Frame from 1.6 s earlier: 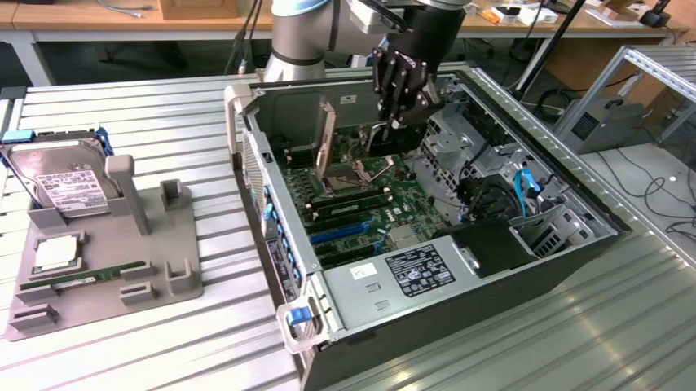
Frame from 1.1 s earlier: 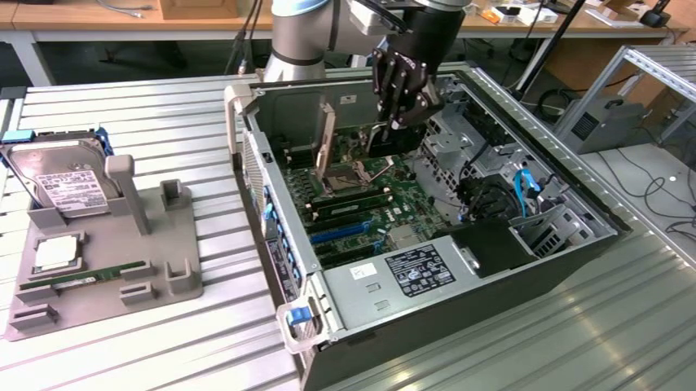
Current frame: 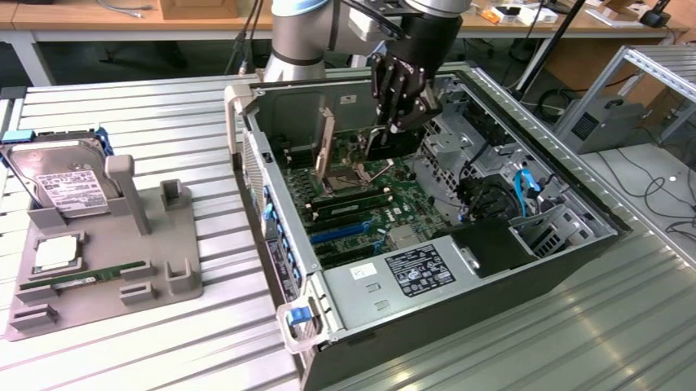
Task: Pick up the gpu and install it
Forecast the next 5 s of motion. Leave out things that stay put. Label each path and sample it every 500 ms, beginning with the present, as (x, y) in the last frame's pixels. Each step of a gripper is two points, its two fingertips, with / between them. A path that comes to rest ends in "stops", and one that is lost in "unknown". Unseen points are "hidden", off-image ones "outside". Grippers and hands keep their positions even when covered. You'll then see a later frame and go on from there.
graphics card with metal bracket: (370, 146) (370, 146) (369, 147) (369, 149) (368, 150) (367, 151) (366, 152) (366, 155) (367, 158) stops
gripper: (381, 132)/(387, 140) (381, 133)/(387, 141) (381, 134)/(386, 142) (380, 136)/(386, 143) (380, 137)/(386, 145) (379, 139)/(384, 147) (376, 136)/(382, 145) (378, 140)/(384, 149) (380, 144)/(385, 153) (381, 147)/(387, 156) (381, 150)/(387, 159)

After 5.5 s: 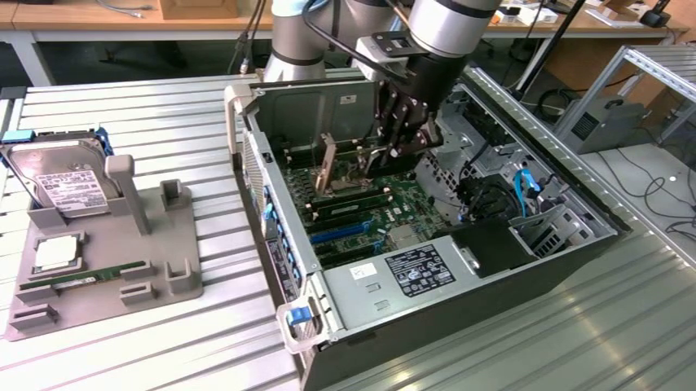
gripper: (381, 152)/(387, 161) (381, 155)/(387, 164) (381, 156)/(387, 165) (381, 158)/(386, 167) (381, 160)/(386, 169) (381, 162)/(386, 171) (381, 163)/(386, 172) stops

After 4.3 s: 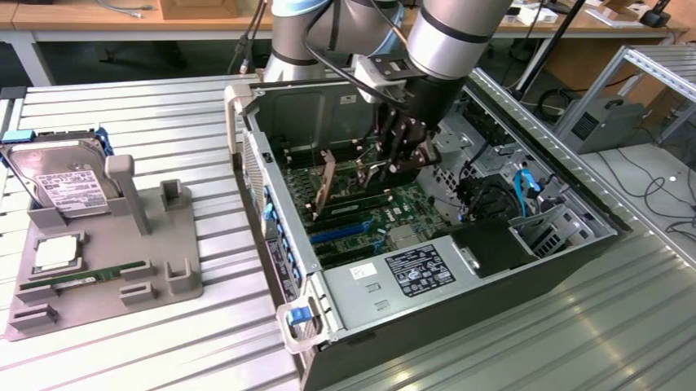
graphics card with metal bracket: (368, 177) (368, 178) (368, 179) (368, 181) (368, 181) (365, 183) (362, 185) (358, 187) (354, 189) (350, 193) (345, 197)
gripper: (380, 167)/(386, 176) (380, 168)/(386, 177) (380, 168)/(386, 178) (380, 169)/(385, 178) (380, 170)/(385, 179) (378, 171)/(384, 180) (376, 173)/(381, 182) (372, 175)/(377, 184) (367, 178)/(372, 187) (362, 184)/(367, 193) (358, 186)/(363, 196)

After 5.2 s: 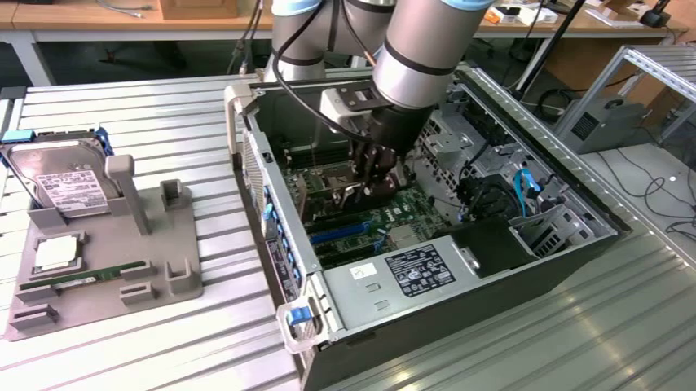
graphics card with metal bracket: (344, 199) (341, 203) (338, 207) (336, 210) (335, 212) stops
gripper: (356, 188)/(362, 197) (355, 192)/(360, 202) (351, 195)/(356, 205) (348, 198)/(353, 208) (348, 201)/(353, 211) (348, 202)/(353, 212) stops

